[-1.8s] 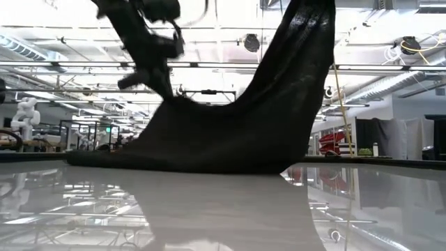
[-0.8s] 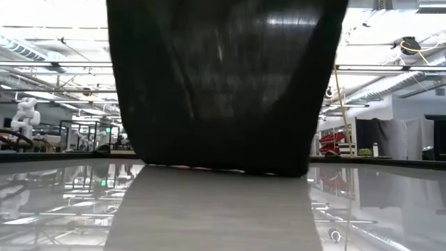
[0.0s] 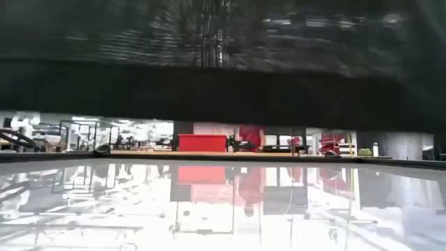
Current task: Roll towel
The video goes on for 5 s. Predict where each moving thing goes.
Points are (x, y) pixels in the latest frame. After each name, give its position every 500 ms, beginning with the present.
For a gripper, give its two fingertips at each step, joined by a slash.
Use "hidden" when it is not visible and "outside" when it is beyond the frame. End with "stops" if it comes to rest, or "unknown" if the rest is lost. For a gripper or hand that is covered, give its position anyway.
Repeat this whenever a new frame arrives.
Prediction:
black cloth towel: (223, 49) (229, 107) (231, 158) (223, 175) (223, 175) (223, 175) (216, 174) (200, 174) (190, 178) (188, 178) (195, 178)
left gripper: outside outside (148, 89)/(157, 88) (138, 107)/(156, 107) (145, 128)/(155, 123) (139, 154)/(151, 148) (139, 168)/(153, 160) (145, 163)/(159, 154) (145, 157)/(157, 147) (134, 156)/(146, 147) (127, 160)/(138, 152)
right gripper: outside outside (291, 65)/(295, 67) (301, 88)/(304, 91) (292, 99)/(296, 102) (300, 131)/(304, 134) (315, 157)/(319, 160) (316, 169)/(322, 174) (293, 158)/(300, 163) (289, 145)/(295, 150) (295, 159)/(301, 164)

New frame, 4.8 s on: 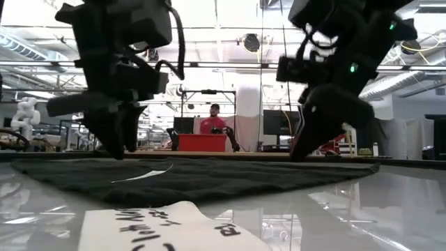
black cloth towel: (188, 178) (206, 177) (220, 175) stops
left gripper: (120, 160)/(132, 152) (138, 162)/(148, 152) (155, 159)/(164, 149) (151, 139)/(163, 132) (83, 117)/(105, 112) (0, 108)/(17, 101) outside outside outside outside outside
right gripper: (290, 157)/(295, 162) (303, 163)/(309, 168) (309, 162)/(315, 168) (303, 146)/(313, 151) (362, 161)/(392, 166) (410, 172)/(445, 178) outside outside outside outside outside

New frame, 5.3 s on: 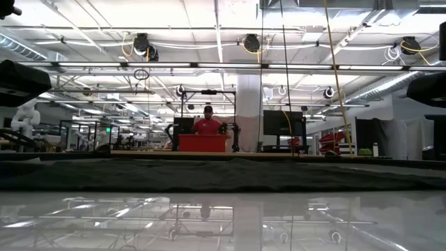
black cloth towel: (220, 175) (220, 176) (222, 174) (223, 127) (244, 103) (240, 136) (238, 146) (236, 155) (234, 161) stops
left gripper: outside outside outside outside (86, 31)/(92, 29) (128, 71)/(135, 70) (127, 95)/(133, 94) (125, 119)/(132, 119) (119, 123)/(136, 122) (122, 135)/(136, 129) (114, 155)/(122, 146)
right gripper: outside outside outside outside (402, 35)/(407, 39) (335, 63)/(340, 66) (328, 96)/(333, 99) (321, 130)/(325, 132) (320, 134)/(324, 136) (313, 139)/(316, 140) (277, 132)/(281, 134)

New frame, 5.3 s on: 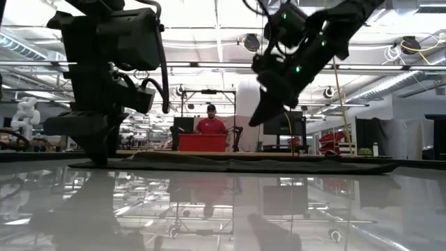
black cloth towel: (233, 165) (228, 165) (216, 165) (217, 165) (221, 166) (226, 167) (231, 168) (236, 169) (236, 169) (238, 170) (249, 172)
left gripper: (100, 166)/(111, 158) (93, 166)/(105, 158) (84, 164)/(97, 157) (96, 159)/(108, 153) (107, 161)/(117, 154) (118, 163)/(125, 156) (136, 162)/(141, 156) (148, 158)/(152, 153) (134, 155)/(139, 150) (126, 161)/(132, 154) (135, 166)/(143, 161)
right gripper: (249, 124)/(252, 126) (255, 160)/(259, 162) (257, 161)/(261, 163) (255, 162)/(259, 164) (286, 164)/(291, 167) (318, 167)/(324, 170) (335, 169)/(342, 172) (327, 159)/(333, 164) (318, 149)/(325, 153) (326, 160)/(332, 164) (341, 169)/(348, 173)

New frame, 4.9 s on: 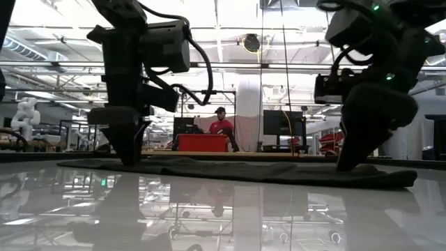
black cloth towel: (244, 172) (268, 175) (258, 176) (258, 176) (257, 176) (253, 176) (246, 176) (240, 176) stops
left gripper: (129, 167)/(137, 162) (162, 164)/(167, 160) (178, 153)/(182, 150) (167, 154)/(173, 151) (160, 159)/(167, 154) (166, 163)/(172, 160) (178, 155)/(185, 148) (181, 147)/(190, 139) (138, 140)/(160, 132) (61, 129)/(115, 117) (23, 172)/(89, 146)
right gripper: (337, 168)/(344, 172) (359, 172)/(367, 176) (313, 164)/(320, 169) (306, 141)/(314, 146) (292, 155)/(300, 160) (292, 169)/(301, 174) (298, 169)/(306, 174) (301, 163)/(309, 169) (302, 135)/(318, 137) (334, 95)/(387, 84) (365, 84)/(443, 70)

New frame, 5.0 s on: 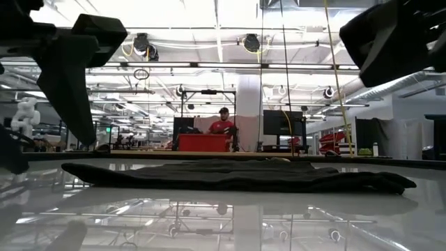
black cloth towel: (240, 176) (240, 177) (243, 177) (247, 176) (247, 177) (247, 176) (249, 171) (254, 165) (259, 159) (265, 159) (265, 172)
left gripper: (23, 172)/(89, 146) (61, 187)/(110, 155) (82, 184)/(102, 169) (104, 181)/(112, 173) (107, 181)/(115, 172) (103, 180)/(111, 171) (98, 174)/(107, 165) (100, 160)/(109, 151) (101, 145)/(111, 137) (108, 151)/(118, 143) (118, 165)/(129, 159)
right gripper: (365, 84)/(443, 70) (373, 121)/(445, 129) (376, 114)/(438, 125) (382, 124)/(439, 144) (363, 158)/(417, 181) (365, 177)/(392, 194) (378, 169)/(390, 181) (393, 150)/(406, 159) (409, 130)/(422, 138) (404, 122)/(418, 128) (387, 155)/(401, 162)

